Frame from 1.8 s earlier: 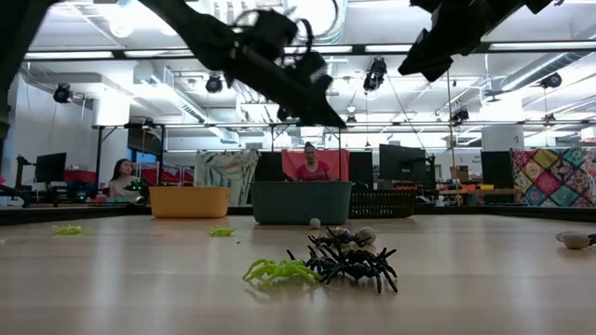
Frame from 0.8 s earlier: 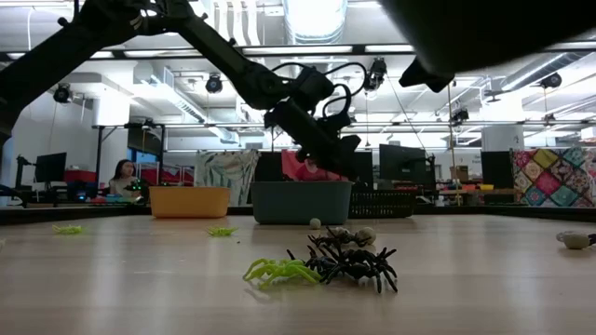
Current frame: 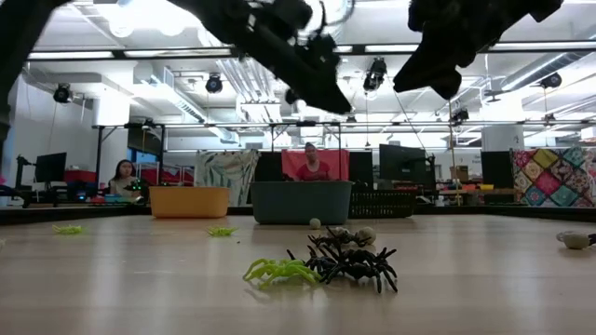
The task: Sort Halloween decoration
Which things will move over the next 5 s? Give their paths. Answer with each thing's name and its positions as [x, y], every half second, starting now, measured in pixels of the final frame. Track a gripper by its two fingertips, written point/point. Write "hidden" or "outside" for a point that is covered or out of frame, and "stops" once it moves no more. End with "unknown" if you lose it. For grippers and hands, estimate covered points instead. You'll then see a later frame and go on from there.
robot's left gripper: [344, 111]/[349, 110] [297, 76]/[300, 70] [250, 60]/[252, 52] [232, 68]/[232, 61] [228, 80]/[228, 74] [228, 80]/[228, 74] [228, 80]/[228, 74] [229, 86]/[229, 80] stops
robot's right gripper: [395, 85]/[395, 90] [382, 129]/[383, 132] [334, 128]/[336, 131] [323, 166]/[327, 168] [341, 178]/[346, 180] [388, 172]/[384, 174] [367, 199]/[357, 202] [367, 224]/[357, 224] [368, 228]/[358, 229] [368, 243]/[361, 242] [371, 235]/[370, 235]

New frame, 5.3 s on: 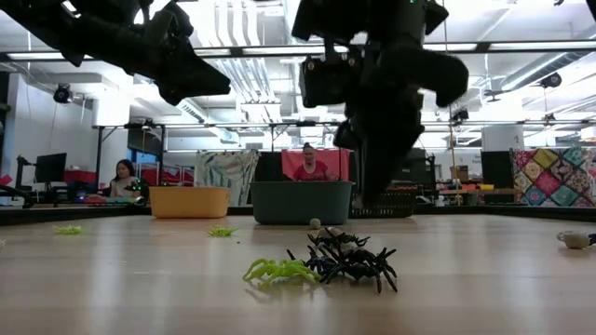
green toy spider: [222, 232] [222, 232] [222, 232] [222, 232] [222, 232] [222, 232] [222, 232] [225, 231] [227, 217] [229, 200] [254, 145]
robot's left gripper: [229, 90]/[229, 84] [233, 83]/[233, 76] [237, 68]/[238, 60] [243, 88]/[245, 80] [242, 113]/[244, 104] [228, 164]/[224, 159] [227, 210]/[221, 208] [227, 239]/[224, 238] [224, 239]/[224, 239] [229, 203]/[229, 203] [249, 139]/[249, 139]
robot's right gripper: [370, 201]/[370, 201] [369, 138]/[368, 138] [376, 175]/[376, 175] [373, 188]/[378, 188] [364, 167]/[369, 169] [350, 115]/[353, 118] [358, 95]/[360, 100] stops

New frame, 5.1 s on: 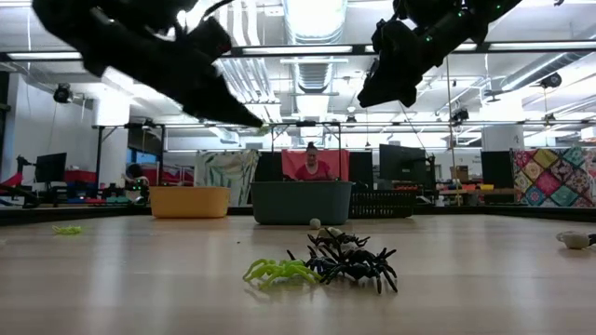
robot's left gripper: [262, 125]/[262, 125] [309, 135]/[309, 135] [313, 175]/[313, 175] [308, 181]/[309, 181] [302, 146]/[304, 146] [281, 78]/[282, 75] [272, 75]/[272, 72] [273, 73]/[274, 70] [273, 72]/[274, 70] [273, 73]/[274, 70] [266, 62]/[269, 60]
robot's right gripper: [359, 99]/[361, 104] [360, 102]/[362, 106] [364, 109]/[365, 113] [366, 115]/[368, 120] [367, 108]/[371, 116] [440, 125]/[447, 135] outside outside outside outside outside

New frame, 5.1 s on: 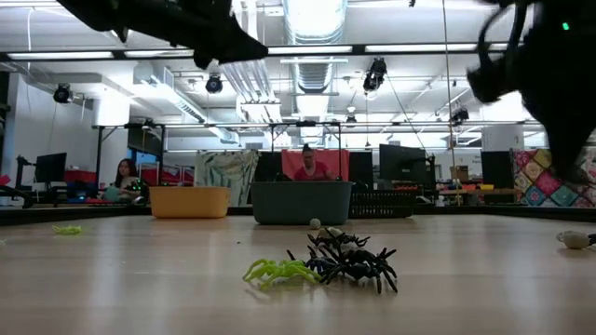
robot's left gripper: [264, 56]/[267, 53] [241, 30]/[244, 25] [219, 24]/[220, 17] [201, 33]/[202, 26] [198, 34]/[199, 27] [197, 37]/[198, 30] [198, 39]/[199, 32] [198, 58]/[200, 52] [214, 78]/[215, 71] [228, 75]/[229, 67] [228, 72]/[229, 65]
robot's right gripper: [569, 176]/[569, 176] [388, 53]/[388, 53] [301, 48]/[301, 48] [262, 79]/[262, 79] [219, 120]/[219, 120] [205, 153]/[206, 153] [203, 156]/[210, 159] [259, 116]/[263, 119] [323, 96]/[322, 101] [357, 165]/[351, 169] [324, 184]/[321, 183]

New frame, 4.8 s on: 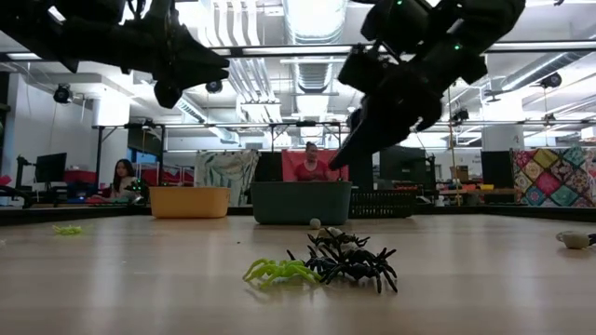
off-white toy skull: [315, 223] [315, 223] [315, 223] hidden hidden [311, 220] [323, 164] [346, 124] hidden hidden hidden
robot's left gripper: [228, 74]/[229, 66] [228, 74]/[229, 66] [227, 77]/[228, 70] [228, 77]/[228, 69] [228, 76]/[228, 69] [228, 76]/[228, 69] [228, 76]/[229, 68] [228, 73]/[229, 65] [228, 72]/[229, 64] [218, 107]/[220, 99] [149, 162]/[154, 157]
robot's right gripper: [337, 166]/[332, 168] [311, 200]/[311, 197] [321, 211]/[321, 206] [315, 236]/[316, 229] [316, 233]/[317, 231] [317, 220]/[317, 220] [315, 155]/[315, 155] [367, 140]/[367, 140] [382, 176]/[382, 176] [367, 151]/[369, 152] [355, 94]/[356, 97]

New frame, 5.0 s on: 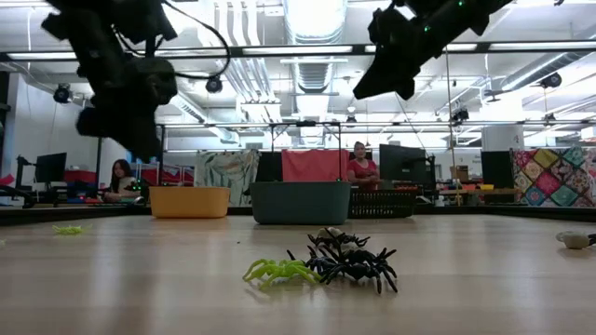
green toy spider: [67, 230] [67, 230] [68, 230] [76, 229] [90, 218] [196, 172] [302, 132] [302, 170] hidden hidden hidden
robot's left gripper: [149, 162]/[154, 157] [99, 190]/[104, 189] [74, 214]/[81, 217] [77, 235]/[82, 240] [94, 231]/[94, 231] [212, 168]/[212, 168] [315, 121]/[315, 121] [309, 166]/[309, 166] [308, 165]/[309, 165] [315, 152]/[316, 152] [316, 149]/[317, 149]
robot's right gripper: [355, 94]/[356, 97] [354, 93]/[355, 95] [356, 94]/[356, 97] [356, 95]/[357, 98] [357, 97]/[358, 100] [359, 99]/[359, 101] [370, 86]/[370, 90] [378, 75]/[377, 80] [420, 92]/[420, 98] [458, 117]/[460, 124] [554, 163]/[559, 168]

